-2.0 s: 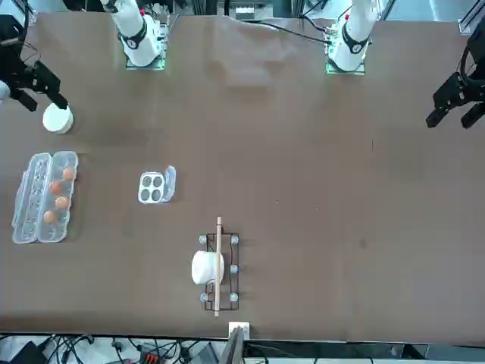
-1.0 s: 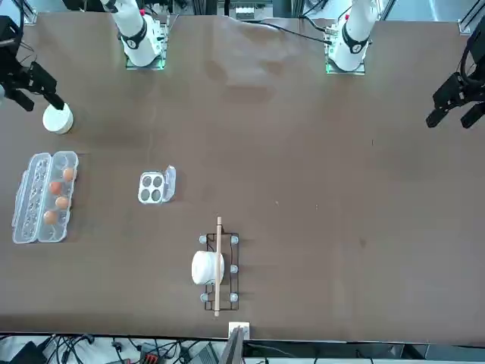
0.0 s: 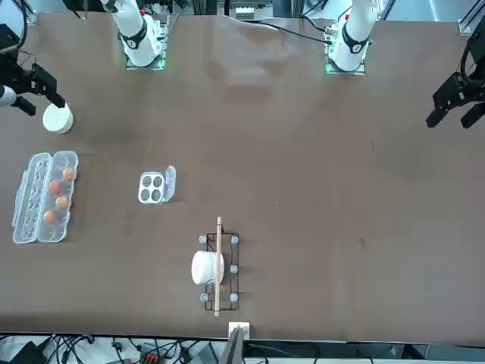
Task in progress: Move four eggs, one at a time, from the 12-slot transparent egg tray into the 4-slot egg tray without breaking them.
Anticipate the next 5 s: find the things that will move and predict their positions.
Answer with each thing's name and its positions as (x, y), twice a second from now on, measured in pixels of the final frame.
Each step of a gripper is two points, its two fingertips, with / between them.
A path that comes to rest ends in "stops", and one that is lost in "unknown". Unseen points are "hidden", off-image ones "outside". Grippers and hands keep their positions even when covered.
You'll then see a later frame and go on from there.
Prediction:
left gripper: (63, 106)/(33, 114) (62, 122)/(37, 139) (61, 142)/(42, 164) (64, 158)/(49, 181) (68, 165)/(55, 187) (70, 162)/(59, 185) (72, 161)/(62, 184) (73, 161)/(64, 183) stops

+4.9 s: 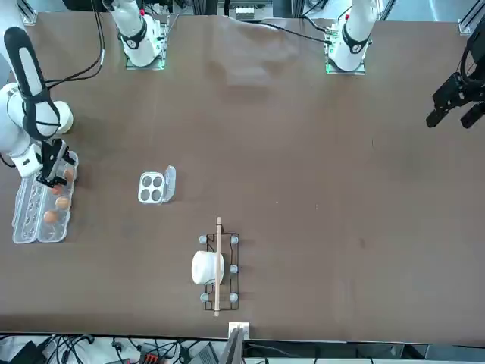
brown egg: (68, 174) (68, 174) (68, 174) (66, 174) (60, 173) (63, 168) (81, 167) (108, 170) (132, 175) (147, 181) (152, 185)
left gripper: (74, 163)/(66, 184) (73, 166)/(67, 183) (73, 166)/(67, 183) (70, 166)/(63, 182) (64, 165)/(57, 180) (67, 160)/(60, 177) (87, 159)/(77, 174) (114, 163)/(103, 178) (139, 168)/(127, 181) (154, 176)/(142, 187) (159, 180)/(148, 190)

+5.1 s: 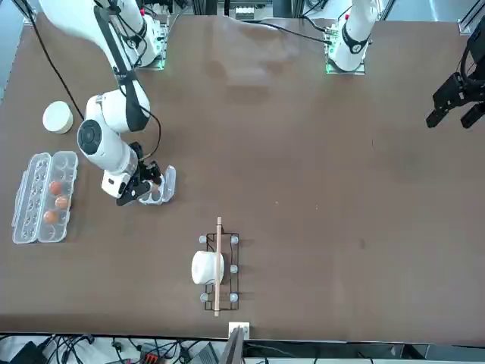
left gripper: (160, 181)/(149, 191) (161, 180)/(152, 190) (161, 180)/(152, 190) (163, 177)/(151, 190) (160, 180)/(146, 191) (139, 176)/(120, 190) (102, 171)/(83, 188) (81, 174)/(66, 197) (71, 178)/(61, 202) (67, 183)/(58, 207) (63, 189)/(55, 214)

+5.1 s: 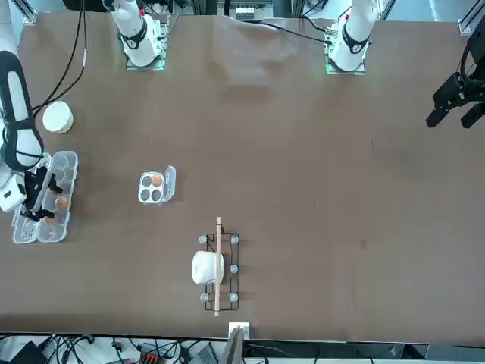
brown egg: (62, 202) (62, 202) (62, 202) (62, 202) (62, 202) (62, 202) (60, 202) (58, 196) (67, 186) (85, 183) (106, 188)
left gripper: (62, 191)/(54, 216) (66, 191)/(59, 215) (68, 190)/(62, 214) (70, 190)/(63, 213) (69, 192)/(64, 212) (68, 194)/(64, 212) (66, 193)/(60, 211) (64, 187)/(58, 205) (74, 178)/(65, 195) (92, 176)/(81, 191) (115, 183)/(101, 195)

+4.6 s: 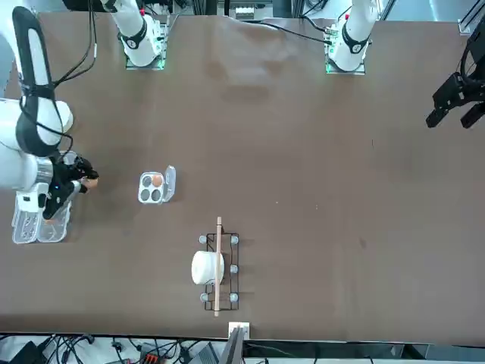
brown egg: (89, 183) (111, 190) (133, 195) (146, 198) (151, 197) (153, 197) stops
left gripper: (98, 176)/(86, 190) (120, 186)/(106, 196) (142, 192)/(127, 202) (155, 194)/(141, 203) (158, 194)/(146, 204) (160, 194)/(147, 204) (160, 194)/(147, 204) (150, 195)/(135, 205) (137, 198)/(119, 207) (124, 200)/(103, 209) (92, 191)/(73, 209)

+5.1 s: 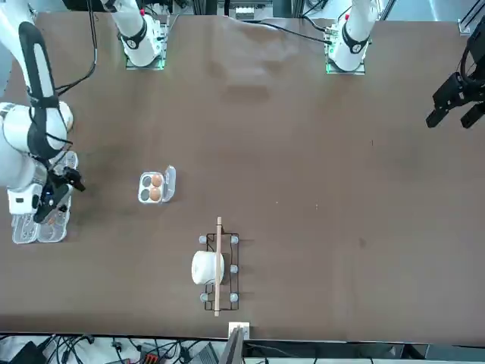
left gripper: (84, 189)/(66, 209) (69, 190)/(54, 214) (58, 193)/(48, 219) (58, 199)/(49, 225) (55, 203)/(47, 230) (55, 201)/(47, 228) (55, 200)/(48, 226) (55, 202)/(48, 227) (56, 203)/(50, 227) (56, 205)/(51, 227) (55, 208)/(50, 226)

